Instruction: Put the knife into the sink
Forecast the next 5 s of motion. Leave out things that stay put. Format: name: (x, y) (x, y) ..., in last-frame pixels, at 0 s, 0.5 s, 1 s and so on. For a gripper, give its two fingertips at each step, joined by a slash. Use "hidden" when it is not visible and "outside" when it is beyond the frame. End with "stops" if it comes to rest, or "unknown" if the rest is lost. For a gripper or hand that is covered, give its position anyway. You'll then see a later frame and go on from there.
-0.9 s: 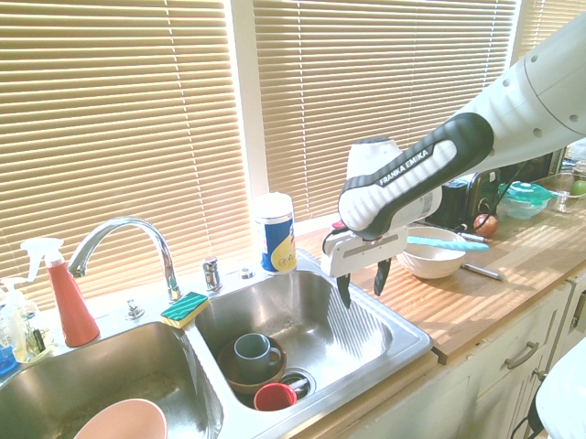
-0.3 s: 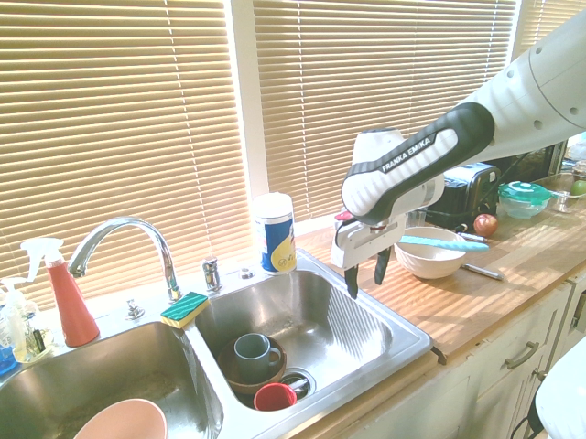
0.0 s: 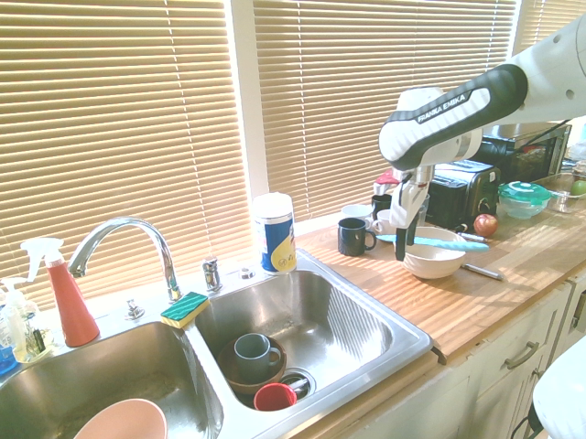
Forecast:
light blue knife: (434, 242) (434, 242) (434, 242) (434, 242) (434, 242) (430, 239) (430, 221) (423, 211) (406, 199) (365, 193) (322, 232)
robot gripper: (400, 261)/(410, 245) (437, 243)/(441, 229) (442, 255)/(451, 241) (440, 256)/(448, 243) (438, 257)/(443, 250) (437, 254)/(442, 248) (434, 235)/(439, 230) (430, 225)/(435, 219) (413, 212)/(418, 208) (371, 210)/(376, 207) (325, 252)/(331, 249)

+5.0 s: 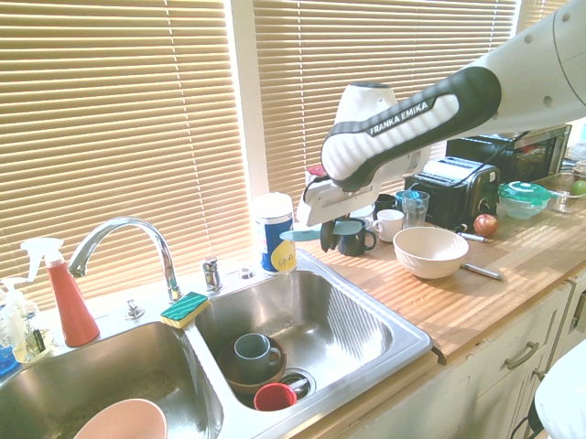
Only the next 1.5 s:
light blue knife: (322, 232) (320, 280) (314, 315) (311, 344)
robot gripper: (325, 252)/(331, 249) (323, 302)/(330, 299) (316, 336)/(323, 333) (313, 364)/(320, 361)

